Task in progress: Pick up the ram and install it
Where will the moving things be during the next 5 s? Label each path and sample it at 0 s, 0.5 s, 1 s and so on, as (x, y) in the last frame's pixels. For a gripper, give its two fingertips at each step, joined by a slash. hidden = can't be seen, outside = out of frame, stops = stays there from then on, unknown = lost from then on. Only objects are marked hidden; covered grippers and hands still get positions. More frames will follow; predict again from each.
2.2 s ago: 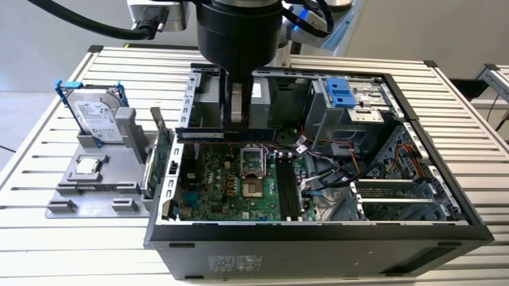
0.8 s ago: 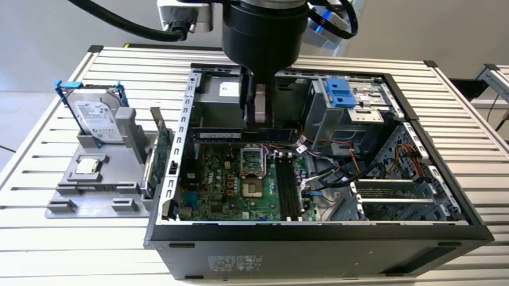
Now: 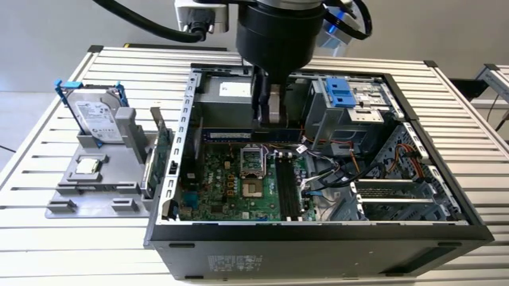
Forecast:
blue RAM stick: (253, 136) (259, 136) (266, 136) (274, 136) (283, 136) (291, 136) (299, 136) (306, 136) (313, 136) stops
gripper: (259, 136)/(259, 136) (265, 136)/(265, 136) (272, 136)/(272, 136) (279, 136)/(279, 136) (287, 136)/(287, 136) (295, 136)/(295, 136) (302, 136)/(302, 136) (309, 136)/(309, 136) (315, 136)/(315, 136) stops

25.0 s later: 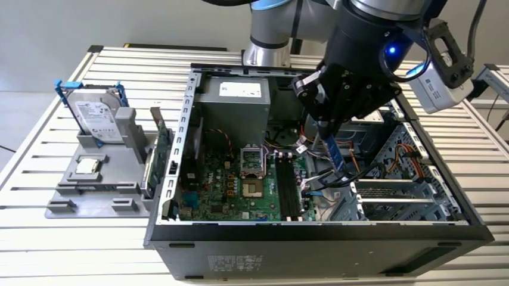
blue RAM stick: (327, 135) (327, 137) (328, 139) (328, 141) (328, 142) (328, 142) (327, 143) stops

